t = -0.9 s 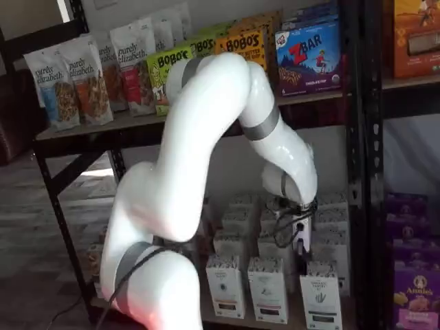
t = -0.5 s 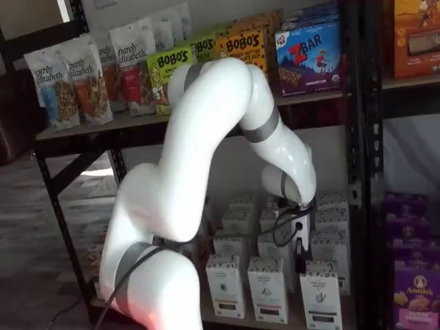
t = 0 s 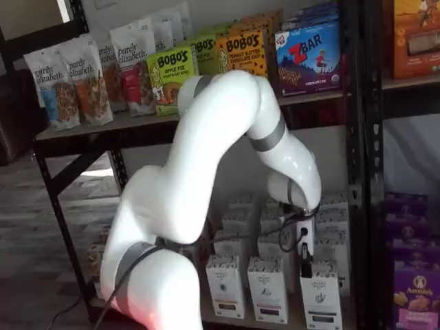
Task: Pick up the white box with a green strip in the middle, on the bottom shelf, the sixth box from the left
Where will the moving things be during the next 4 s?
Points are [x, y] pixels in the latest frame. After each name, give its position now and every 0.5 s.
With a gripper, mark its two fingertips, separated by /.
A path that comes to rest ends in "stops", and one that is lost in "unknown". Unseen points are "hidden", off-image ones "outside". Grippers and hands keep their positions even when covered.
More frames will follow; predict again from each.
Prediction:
white box with green strip: [321, 296] [321, 296] [321, 296] [321, 296] [321, 296] [321, 296] [318, 297] [310, 298] [298, 293]
gripper: [307, 273]/[308, 250] [315, 276]/[315, 254] [317, 280]/[317, 258] [317, 286]/[318, 265] [318, 286]/[318, 268] [317, 285]/[317, 269] [315, 285]/[315, 271] [305, 286]/[306, 271] [289, 278]/[290, 262]

